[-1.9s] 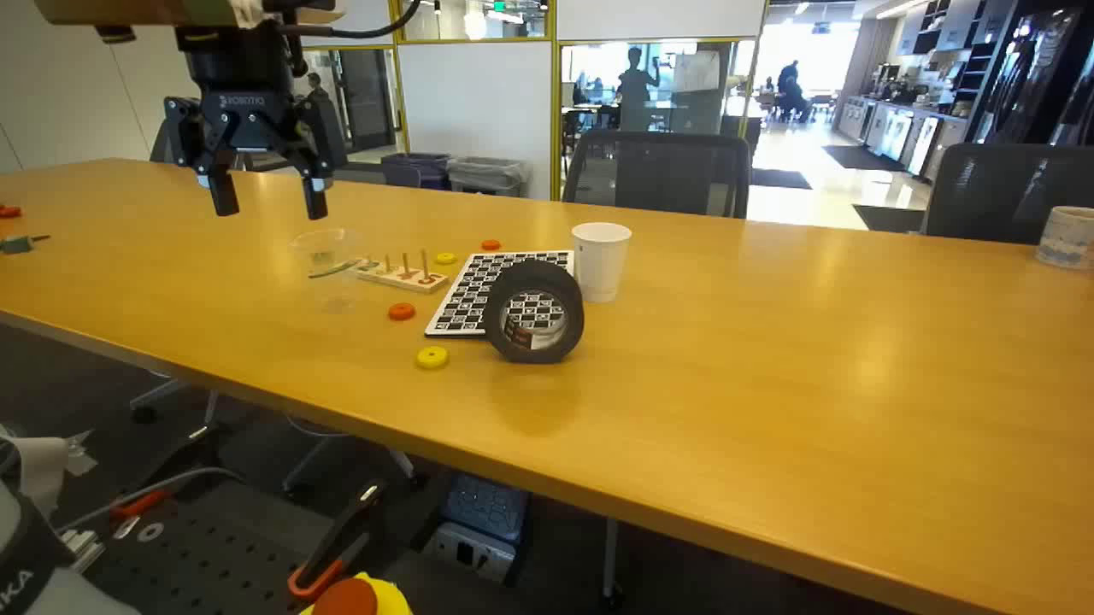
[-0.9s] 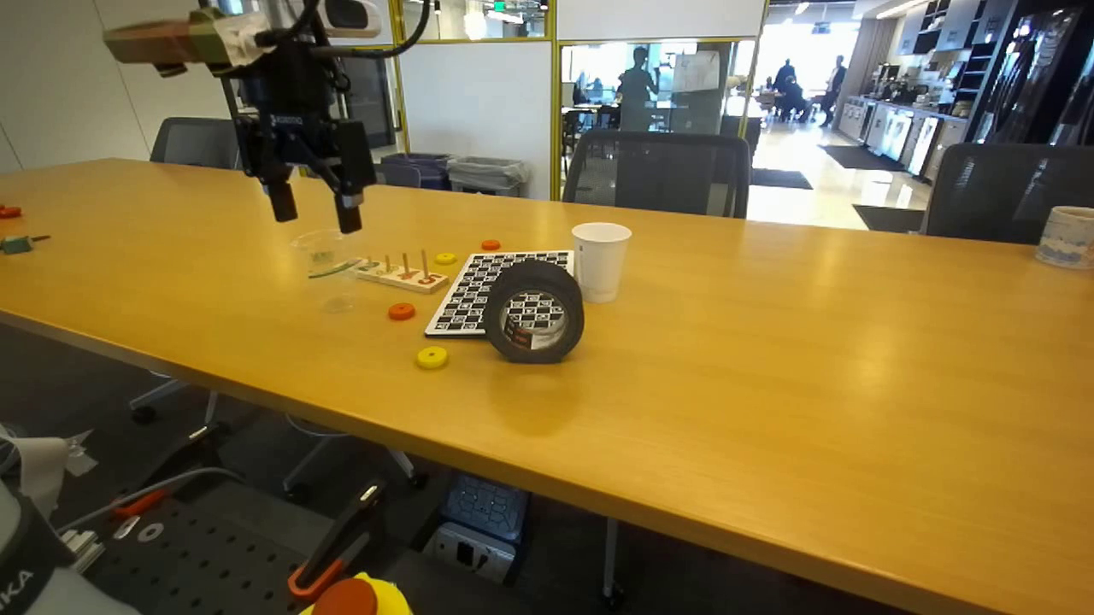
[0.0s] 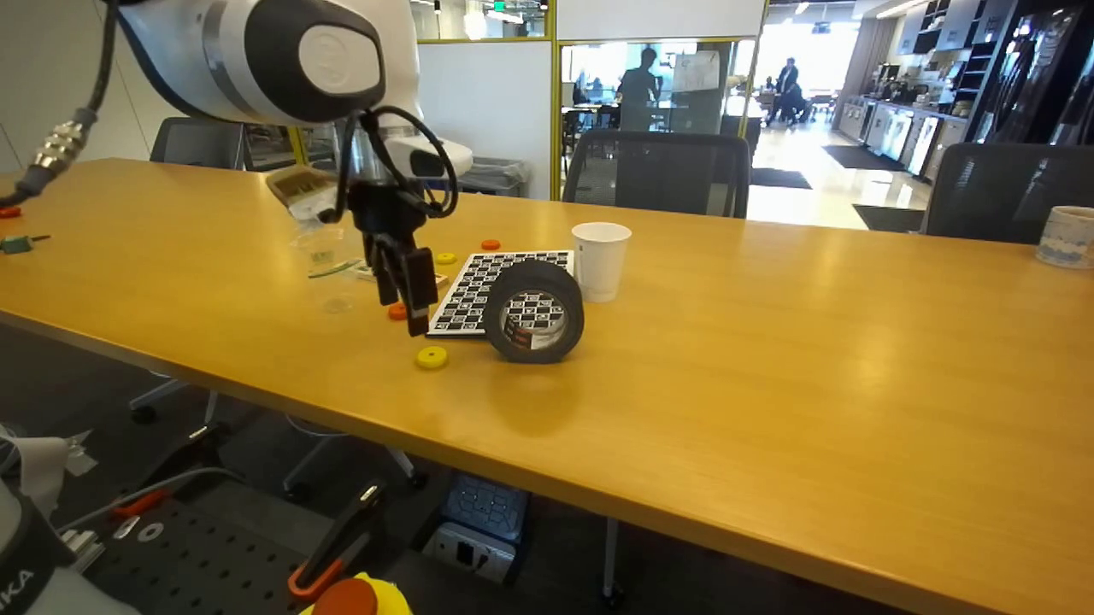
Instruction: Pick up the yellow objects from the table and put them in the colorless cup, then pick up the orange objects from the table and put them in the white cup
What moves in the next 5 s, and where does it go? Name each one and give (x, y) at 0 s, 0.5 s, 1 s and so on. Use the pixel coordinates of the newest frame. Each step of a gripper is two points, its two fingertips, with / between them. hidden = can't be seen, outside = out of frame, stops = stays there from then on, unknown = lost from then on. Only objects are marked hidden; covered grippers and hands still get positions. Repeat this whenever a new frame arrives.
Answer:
yellow ring disc: (432, 357) (432, 357) (432, 357) (432, 356) (432, 352) (432, 348) (418, 321) (382, 259) (345, 226) (321, 222) (325, 254)
gripper: (418, 331)/(390, 304) (435, 361)/(411, 330) (443, 372)/(421, 339) (445, 374)/(425, 340) (444, 372)/(431, 350) (444, 365)/(435, 350) (437, 330)/(426, 317) (402, 255)/(391, 247) (352, 225)/(339, 218) (332, 226)/(319, 218) (336, 230)/(320, 221)

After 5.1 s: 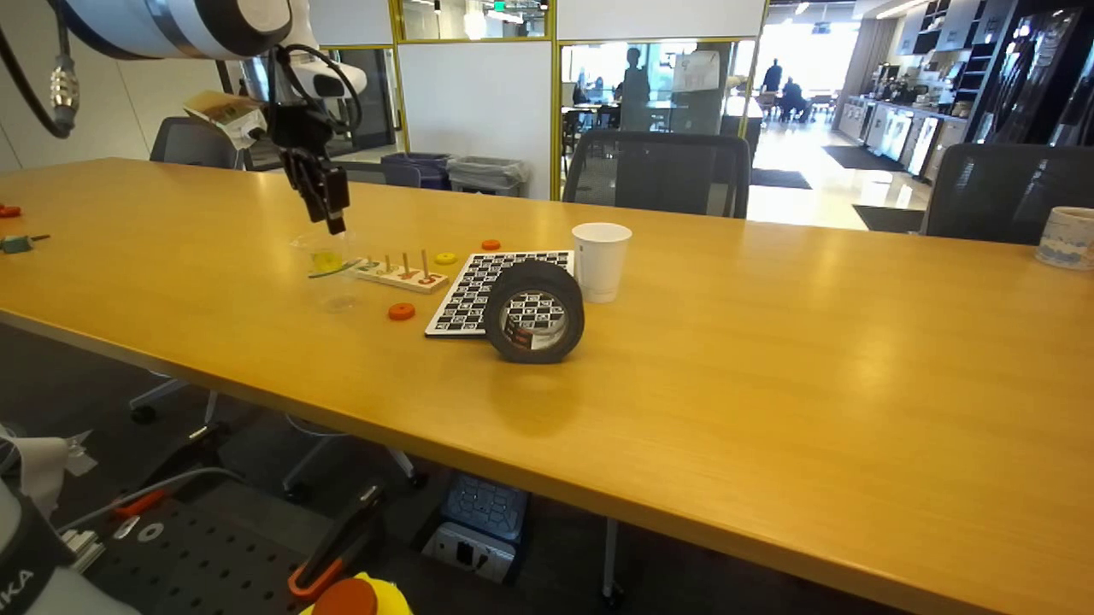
yellow ring disc: (326, 260) (338, 300) stops
orange ring disc: (402, 311) (402, 311) (402, 311) (402, 311) (402, 311) (402, 311) (402, 311) (402, 311) (402, 311) (405, 308) (424, 298)
gripper: (338, 231)/(320, 220) (348, 230)/(318, 212) (353, 235)/(339, 212) (365, 247)/(374, 221) (382, 279)/(407, 253) (390, 307)/(415, 282) (398, 321)/(420, 295) (396, 323)/(418, 297) (397, 323)/(418, 297) (404, 317)/(415, 302) (412, 314)/(421, 302)

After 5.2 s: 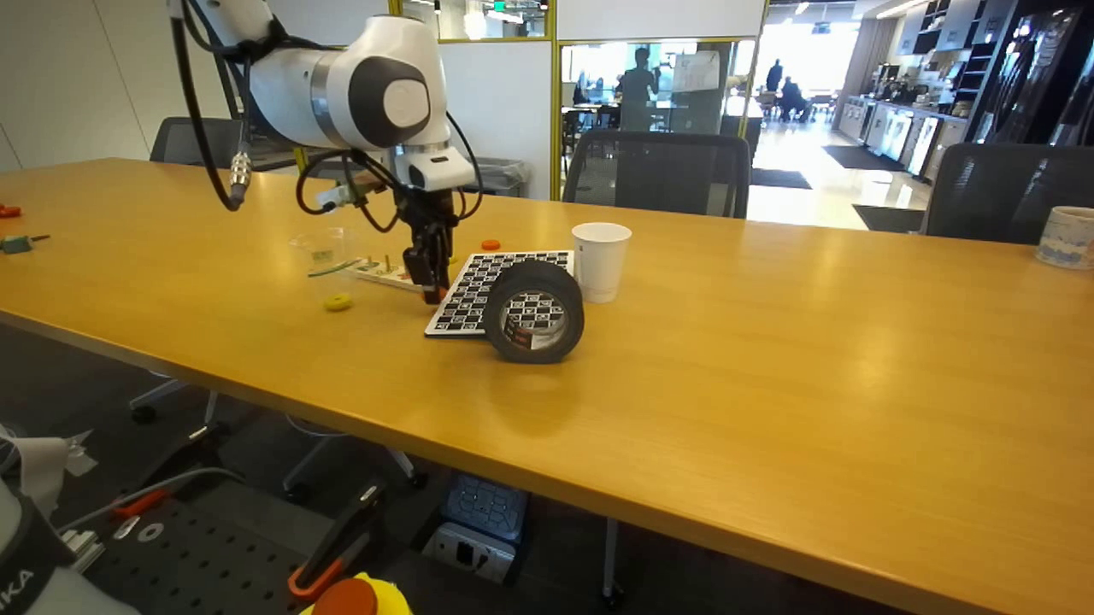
orange ring disc: (434, 294) (499, 231) (547, 208) (582, 216) hidden hidden hidden hidden hidden hidden hidden
gripper: (433, 303)/(440, 291) (502, 236)/(505, 223) (553, 215)/(555, 203) (586, 222)/(589, 210) (594, 229)/(598, 212) (576, 225)/(583, 200) (500, 244)/(508, 222) (469, 276)/(478, 255) (481, 304)/(488, 282) (496, 310)/(501, 286) (504, 305)/(508, 281)

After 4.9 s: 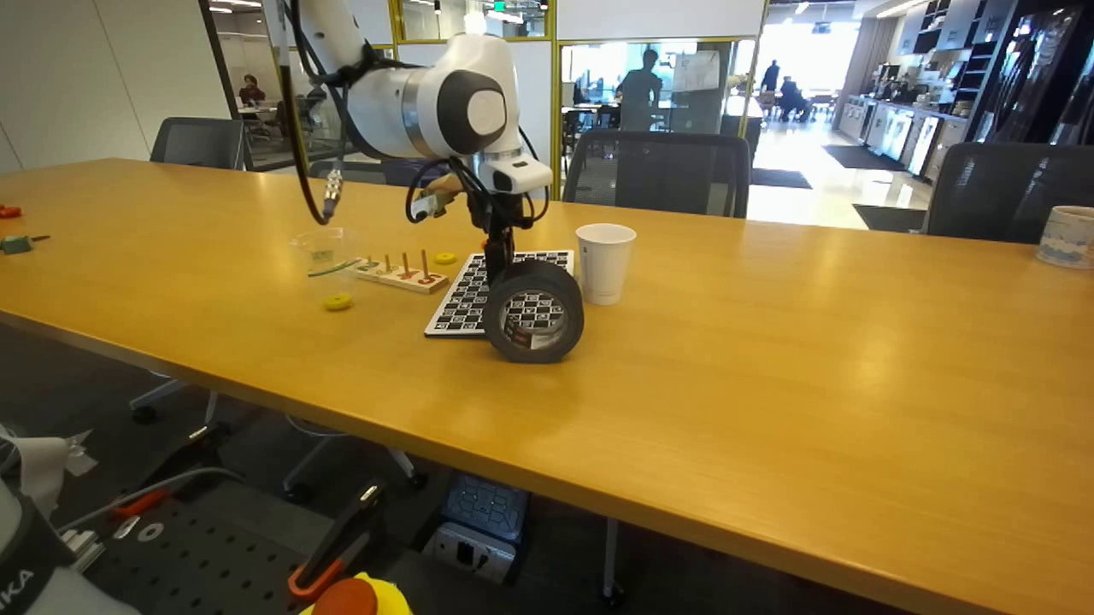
gripper: (503, 306)/(507, 282) (504, 306)/(507, 282) (503, 306)/(506, 285) (505, 296)/(506, 285) (511, 289)/(511, 278) (547, 238)/(546, 227) (563, 217)/(563, 206) (585, 218)/(586, 206) (604, 224)/(605, 213) (600, 229)/(603, 206) (544, 218)/(539, 195)

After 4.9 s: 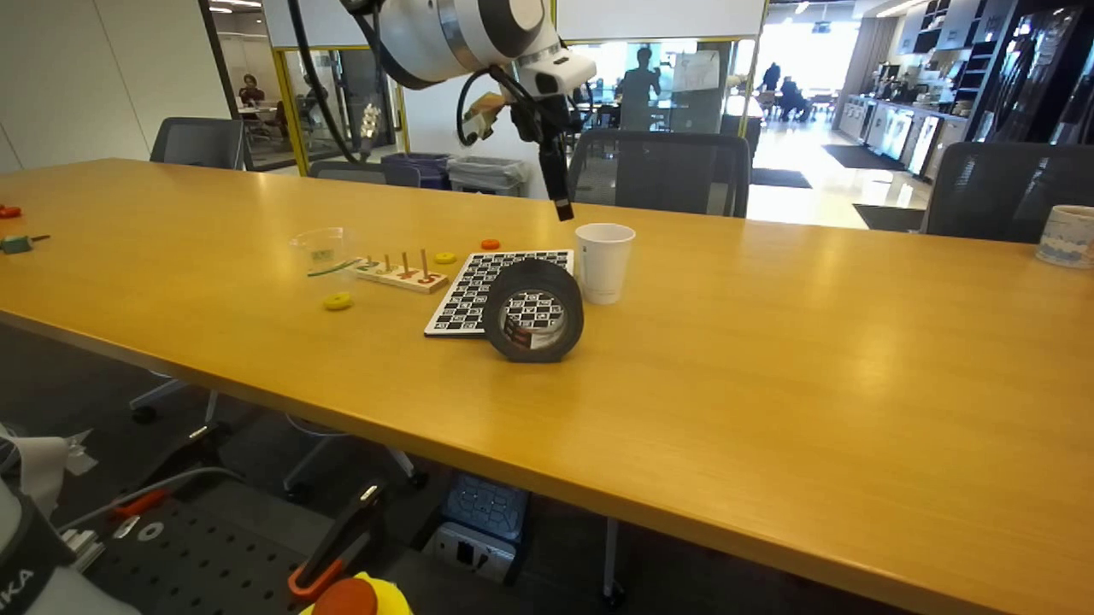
orange ring disc: hidden hidden hidden hidden hidden hidden hidden hidden hidden (553, 226) (572, 210)
gripper: (567, 219)/(564, 196) (505, 227)/(496, 204) (513, 251)/(501, 231) (538, 263)/(526, 244) (546, 273)/(534, 255) (544, 274)/(532, 257) (540, 273)/(528, 257) (540, 274)/(531, 263) (540, 269)/(534, 262) (560, 228)/(555, 220) (581, 216)/(576, 207)

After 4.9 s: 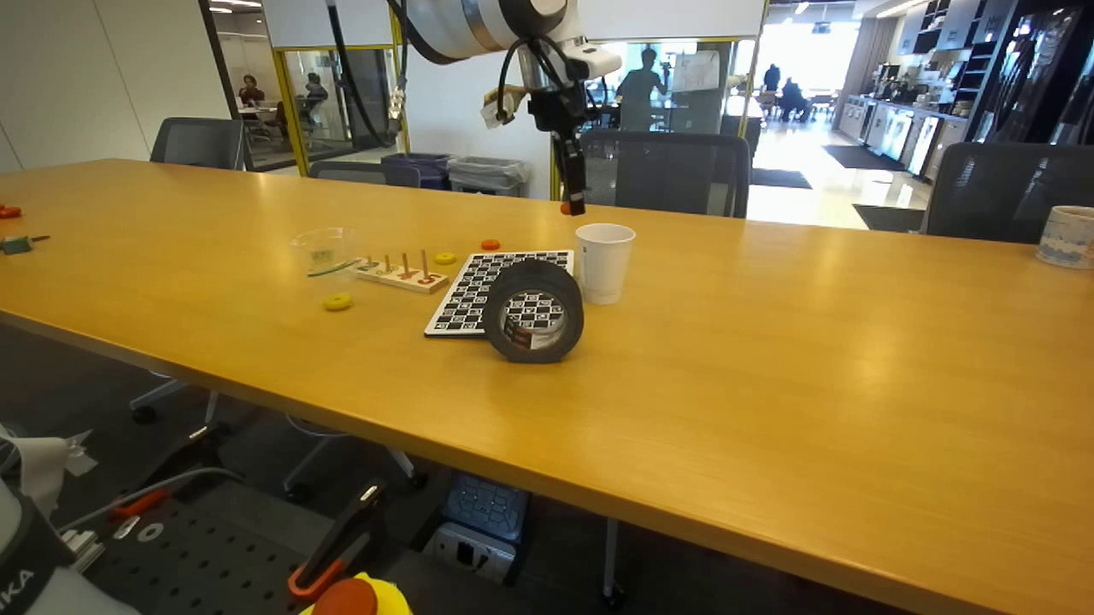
orange ring disc: (571, 208) (580, 217) (590, 226) (595, 226) (598, 227) hidden hidden hidden hidden hidden hidden
gripper: (579, 214)/(574, 206) (589, 228)/(586, 220) (598, 232)/(595, 223) (603, 232)/(600, 223) (605, 233)/(601, 218) (567, 201)/(555, 184) (498, 201)/(475, 190) (507, 217)/(472, 211) (519, 228)/(483, 223) (519, 234)/(485, 228) (511, 239)/(478, 230)

